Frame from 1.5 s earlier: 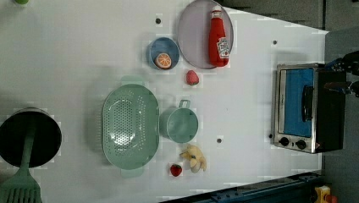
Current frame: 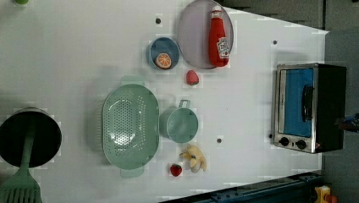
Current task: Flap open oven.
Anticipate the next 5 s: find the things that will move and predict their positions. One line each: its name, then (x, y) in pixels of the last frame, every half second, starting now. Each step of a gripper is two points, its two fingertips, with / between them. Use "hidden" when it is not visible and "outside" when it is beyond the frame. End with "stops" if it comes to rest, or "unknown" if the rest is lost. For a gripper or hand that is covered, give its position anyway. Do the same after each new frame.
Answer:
blue oven door with black handle: (298, 103) (298, 103) (298, 103) (298, 103) (298, 103) (298, 103) (295, 103) (285, 102) (277, 102) (269, 102) (268, 101)
robot gripper: (339, 127)/(335, 123) (343, 115)/(342, 113) (334, 110)/(330, 108) (326, 108)/(321, 107) (318, 107)/(312, 106) (310, 105)/(305, 105) (299, 104)/(294, 104) (280, 103)/(275, 102) (270, 103)/(264, 102) (259, 103)/(253, 102) (273, 93)/(267, 89)

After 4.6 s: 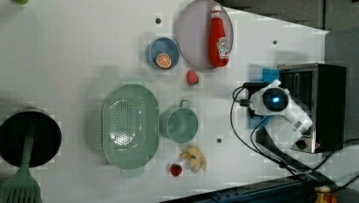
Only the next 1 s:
robot gripper: (257, 103)/(252, 102) (275, 91)/(269, 88) (294, 101)/(291, 97)

